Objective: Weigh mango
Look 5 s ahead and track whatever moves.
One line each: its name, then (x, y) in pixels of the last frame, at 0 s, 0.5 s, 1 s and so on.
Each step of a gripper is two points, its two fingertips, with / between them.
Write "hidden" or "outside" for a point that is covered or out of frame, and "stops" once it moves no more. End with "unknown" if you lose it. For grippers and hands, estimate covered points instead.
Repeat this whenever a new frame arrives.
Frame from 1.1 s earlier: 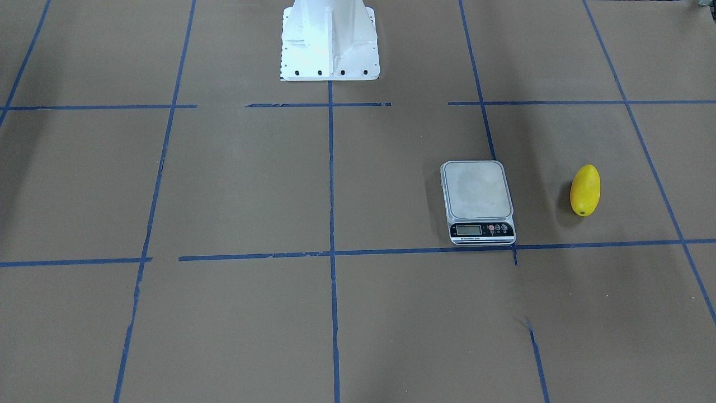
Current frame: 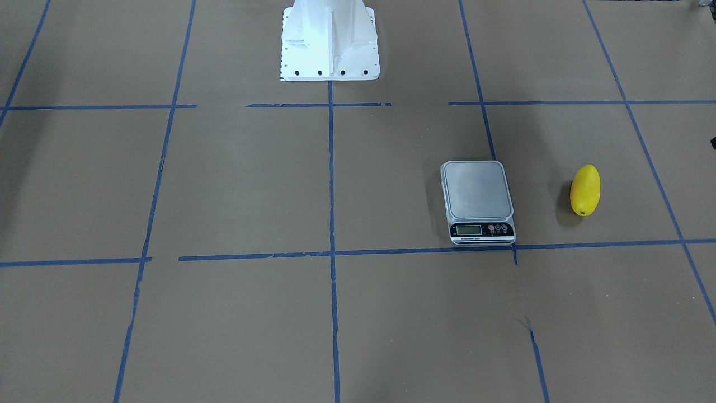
yellow mango: (585, 190) (585, 190) (585, 190) (585, 189) (586, 181) (587, 173) (581, 162) (559, 146) (516, 140) (502, 161) (487, 183)
robot's left gripper: outside/(715, 146) (680, 178)/(635, 173) (637, 195)/(598, 193) (614, 194)/(578, 191) (598, 190)/(563, 187) (587, 189)/(563, 186) (609, 158)/(582, 154) (623, 131)/(591, 129) (525, 137)/(496, 136) (503, 171)/(477, 170) (495, 186)/(470, 185)

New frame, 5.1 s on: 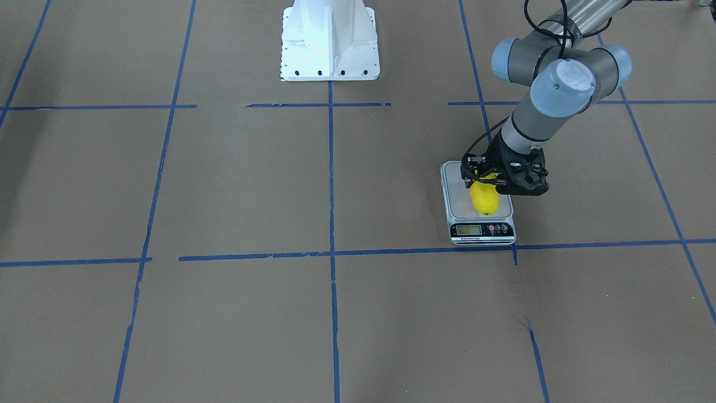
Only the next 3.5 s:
robot's left gripper: (493, 187)/(468, 186) (494, 189)/(465, 188) (506, 182)/(467, 178) (602, 162)/(556, 156) outside/(668, 144) outside outside outside

